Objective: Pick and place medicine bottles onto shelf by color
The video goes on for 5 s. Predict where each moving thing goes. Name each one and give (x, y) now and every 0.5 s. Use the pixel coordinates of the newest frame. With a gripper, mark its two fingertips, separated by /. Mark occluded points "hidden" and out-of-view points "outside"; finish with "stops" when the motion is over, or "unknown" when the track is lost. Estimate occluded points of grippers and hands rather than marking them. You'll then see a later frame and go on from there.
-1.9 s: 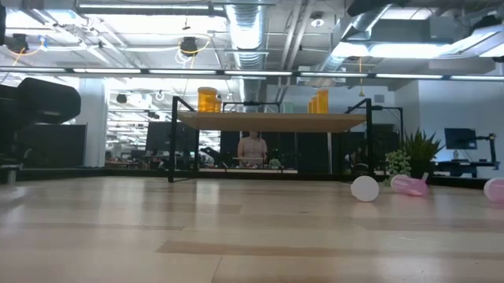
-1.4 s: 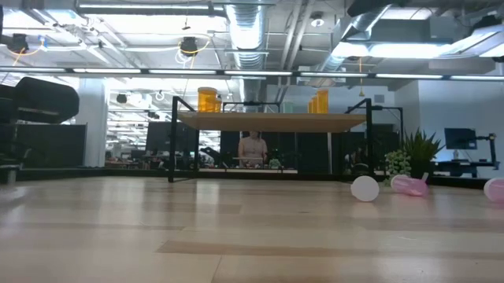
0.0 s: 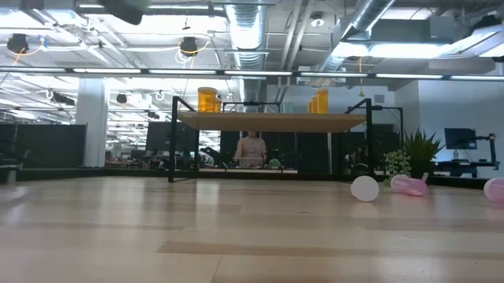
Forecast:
translucent green medicine bottle: (137, 2) hidden (198, 1) (199, 1) (199, 2) (199, 3) (199, 4) (200, 5) (202, 7) (202, 8) (194, 5)
robot's left gripper: outside outside outside outside outside outside outside (210, 2)/outside (211, 12)/outside (208, 28)/(203, 9) (192, 30)/(185, 11)

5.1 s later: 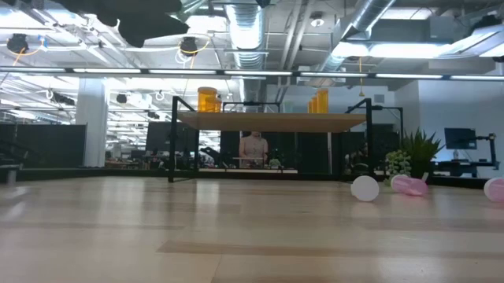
translucent green medicine bottle: (192, 5) (206, 3) (227, 17) (249, 34) (263, 46) (278, 57) (283, 66) (286, 73) (288, 81) (289, 89) (290, 94)
robot's left gripper: (188, 30)/(181, 11) (181, 39)/(173, 21) (181, 40)/(174, 20) (180, 43)/(173, 23) (180, 42)/(173, 22) (177, 41)/(168, 17) (170, 54)/(162, 31) stops
robot's right gripper: outside outside outside/(243, 7) (252, 26)/(255, 34) (260, 41)/(263, 47) (271, 48)/(275, 54) (290, 63)/(294, 68) (290, 44)/(295, 50) (286, 71)/(291, 76) (287, 84)/(292, 88) (286, 84)/(291, 88)

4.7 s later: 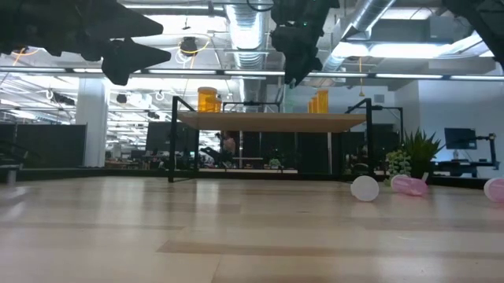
translucent green medicine bottle: (290, 93) (290, 95) (291, 96) (291, 100) (290, 104) stops
robot's right gripper: (287, 84)/(292, 88) (288, 84)/(293, 88) (287, 85)/(292, 89) (289, 98)/(294, 101) (286, 98)/(291, 101) (283, 97)/(289, 101) (288, 98)/(293, 102) (284, 100)/(290, 103) (285, 100)/(292, 105) (285, 97)/(295, 103) (296, 68)/(305, 76)

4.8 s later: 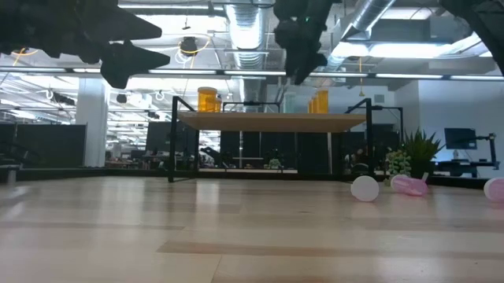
robot's left gripper: (169, 59)/(161, 35) (169, 60)/(162, 36) (170, 54)/(164, 28) (173, 31)/(167, 2) (172, 46)/(168, 19) (172, 45)/(167, 17) (176, 44)/(171, 13) (227, 59)/(230, 33) (328, 84)/(343, 58) outside outside
robot's right gripper: (288, 79)/(297, 87) (307, 36)/(315, 45) outside/(352, 14) (354, 15)/(348, 39) (350, 45)/(345, 64) (364, 65)/(359, 82) (434, 75)/(423, 99) (480, 121)/(479, 133) outside/(499, 130) outside outside

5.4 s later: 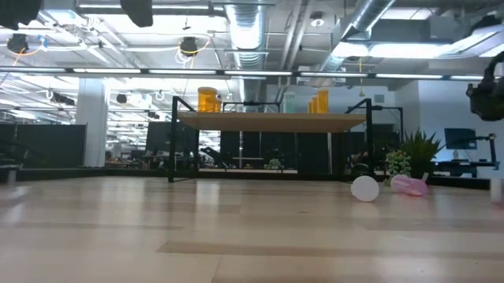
translucent pink medicine bottle: (502, 191) (502, 192) (502, 192) (492, 181) (480, 170) (414, 110) (333, 37) (314, 20) (312, 19) (313, 11) (313, 8)
robot's left gripper: outside outside outside outside outside outside outside outside (308, 1)/outside stops
robot's right gripper: outside outside outside outside outside (407, 83)/(401, 93) (334, 48)/(335, 57) (313, 35)/(315, 44) (314, 31)/(315, 40) (313, 21)/(313, 32) (313, 16)/(313, 28)

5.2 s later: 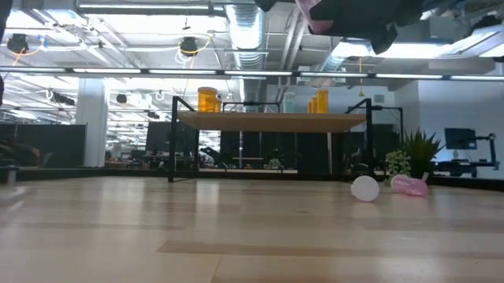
translucent pink medicine bottle: (312, 8) (312, 9) (310, 10) (309, 12) (298, 30) (283, 59) (268, 61) (254, 64) (239, 66) (243, 62) (250, 88)
robot's left gripper: outside (302, 0)/outside outside (294, 6)/outside (291, 15)/(287, 5) (272, 51)/(270, 45) (250, 47)/(249, 43) (239, 55)/(239, 53) (234, 62)/(235, 59) (238, 60)/(240, 58) (245, 82)/(247, 80)
robot's right gripper: (313, 16)/(313, 28) (313, 16)/(313, 28) (313, 17)/(313, 29) (312, 20)/(312, 31) (314, 12)/(314, 33) (314, 43)/(319, 59) (323, 22)/(326, 42) (321, 30)/(324, 46) (313, 24)/(317, 38) (316, 23)/(319, 34) (312, 42)/(317, 48)

